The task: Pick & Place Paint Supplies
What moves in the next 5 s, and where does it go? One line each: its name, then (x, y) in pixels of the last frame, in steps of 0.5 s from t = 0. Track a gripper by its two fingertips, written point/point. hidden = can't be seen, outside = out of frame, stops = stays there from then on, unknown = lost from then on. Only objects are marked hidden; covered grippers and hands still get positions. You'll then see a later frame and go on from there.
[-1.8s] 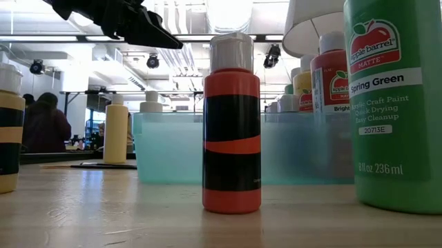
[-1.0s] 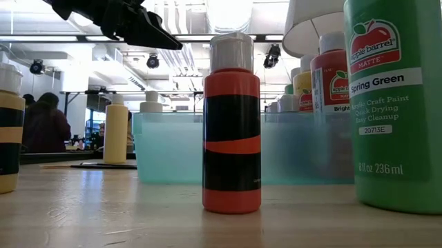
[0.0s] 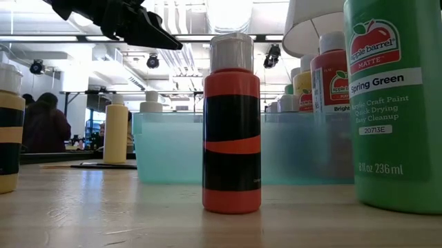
robot's right gripper: outside outside outside/(423, 58) (369, 52)/(356, 64) (360, 62)/(361, 75) (394, 113)/(400, 123) (404, 130)/(420, 139) (441, 131)/outside (429, 138)/(439, 151) (439, 146)/outside outside

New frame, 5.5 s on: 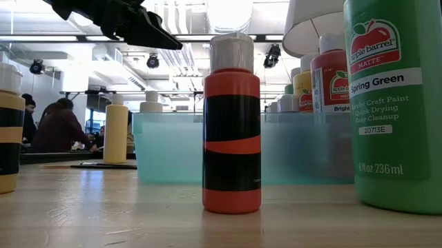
robot's left gripper: (180, 46)/(176, 46) (180, 46)/(176, 46) (180, 46)/(176, 46) (180, 46)/(176, 46) (181, 46)/(176, 47) (182, 44)/(176, 46) (186, 30)/(181, 28) (220, 9)/outside outside outside outside
robot's right gripper: outside outside (408, 184)/(418, 188) (392, 169)/(398, 170) (354, 115)/(359, 121) (347, 92)/(350, 98) (325, 7)/(324, 18) outside outside outside outside

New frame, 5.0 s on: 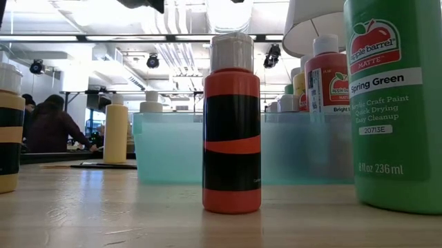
robot's right gripper: outside outside outside outside outside outside outside/(296, 4) outside/(285, 10) outside outside outside

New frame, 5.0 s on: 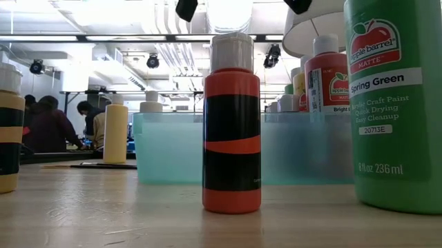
small purple paint bottle with black tape: hidden hidden hidden hidden hidden hidden (285, 4) (274, 7) (280, 7) (267, 5) (262, 3)

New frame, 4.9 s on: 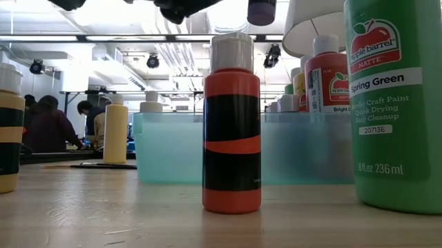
small purple paint bottle with black tape: (262, 3) (261, 2) (261, 2) (261, 2) (260, 2) (248, 3) (225, 6) (218, 7) stops
robot's left gripper: outside (257, 9)/outside (271, 17)/outside (273, 19)/(282, 5) (274, 19)/(280, 9) (263, 29)/(268, 21) (219, 44)/(218, 37) (214, 45)/(212, 38) stops
robot's right gripper: outside outside outside outside outside outside outside outside outside/(235, 3) outside/(226, 10) outside/(224, 7)

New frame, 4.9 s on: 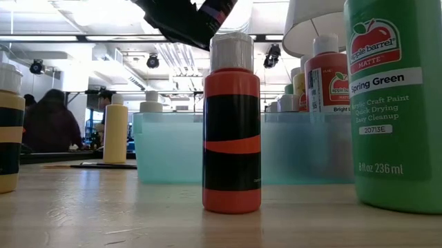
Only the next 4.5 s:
small purple paint bottle with black tape: (218, 9) (218, 10) (220, 10) (222, 11) (238, 12) (267, 33) (277, 71) (287, 96) (288, 108) (296, 124)
robot's left gripper: (213, 48)/(211, 41) (213, 48)/(211, 42) (213, 49)/(211, 42) (214, 49)/(211, 42) (204, 51)/(199, 44) (188, 41)/(186, 35) (187, 30)/(186, 22) (186, 32)/(185, 24) stops
robot's right gripper: outside/(224, 6) outside/(225, 3) outside/(227, 7) outside/(227, 7) (246, 2)/(245, 11) (264, 17)/(263, 27) (270, 50)/(267, 58) (280, 80)/(276, 85) (280, 84)/(276, 89) (284, 103)/(280, 106)

